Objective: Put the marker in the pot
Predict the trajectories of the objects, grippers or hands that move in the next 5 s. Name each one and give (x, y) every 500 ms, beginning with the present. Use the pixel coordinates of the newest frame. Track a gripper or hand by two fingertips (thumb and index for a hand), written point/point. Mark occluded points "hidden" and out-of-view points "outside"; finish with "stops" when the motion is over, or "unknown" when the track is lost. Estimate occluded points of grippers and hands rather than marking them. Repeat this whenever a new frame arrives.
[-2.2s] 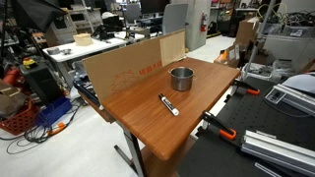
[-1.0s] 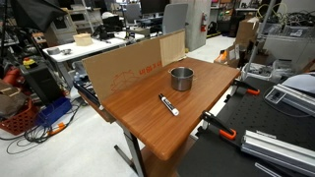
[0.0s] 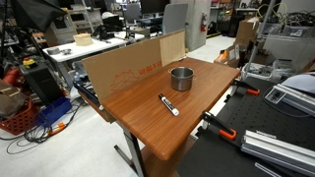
human hand: outside outside outside outside outside (310, 45)/(308, 49) (311, 50)/(307, 54) (310, 56)/(305, 60) (309, 58)/(303, 62) (307, 59)/(301, 63) (305, 59)/(299, 63)
gripper: outside outside (215, 4)/outside (209, 28)/(198, 22) (203, 43)/(188, 42) (199, 60)/(184, 65) (196, 72)/(181, 82) (188, 80)/(172, 91) (185, 88)/(170, 100) (184, 90)/(171, 103) (178, 91)/(164, 105)

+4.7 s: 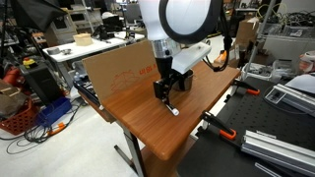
black and white marker: (168, 105) (168, 105) (168, 105) (173, 103) (174, 103) (167, 96) (164, 83) (168, 59) (168, 46) (171, 48) (175, 55)
human hand: (306, 59)/(300, 63) (304, 59)/(298, 62) (304, 59)/(298, 62) (304, 58)/(298, 61) (307, 58)/(301, 61) (310, 48)/(305, 52) (312, 33)/(308, 37) (308, 32)/(303, 36) (307, 34)/(303, 39) (309, 39)/(305, 44) (309, 44)/(304, 49)
gripper: (182, 91)/(168, 104) (175, 92)/(161, 107) (174, 97)/(162, 109) (171, 99)/(166, 104) (170, 100)/(166, 104) (159, 100)/(155, 103) (158, 82)/(154, 85) (161, 57)/(158, 60) (162, 42)/(159, 44) (165, 44)/(161, 46) (169, 51)/(166, 54)

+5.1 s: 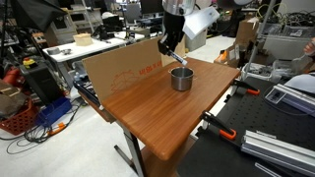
black and white marker: (177, 57) (179, 61) (181, 67) (181, 73) (180, 76) stops
human hand: (309, 45)/(304, 50) (307, 48)/(303, 53) (307, 51)/(302, 56) (307, 52)/(303, 56) (309, 50)/(305, 54) (311, 47)/(307, 52) outside outside outside outside outside
gripper: (171, 53)/(167, 56) (173, 56)/(170, 59) (174, 62)/(171, 65) (177, 66)/(172, 71) (181, 61)/(170, 72) (180, 61)/(168, 73) (178, 63)/(164, 73) (180, 68)/(165, 77) (180, 70)/(166, 79) stops

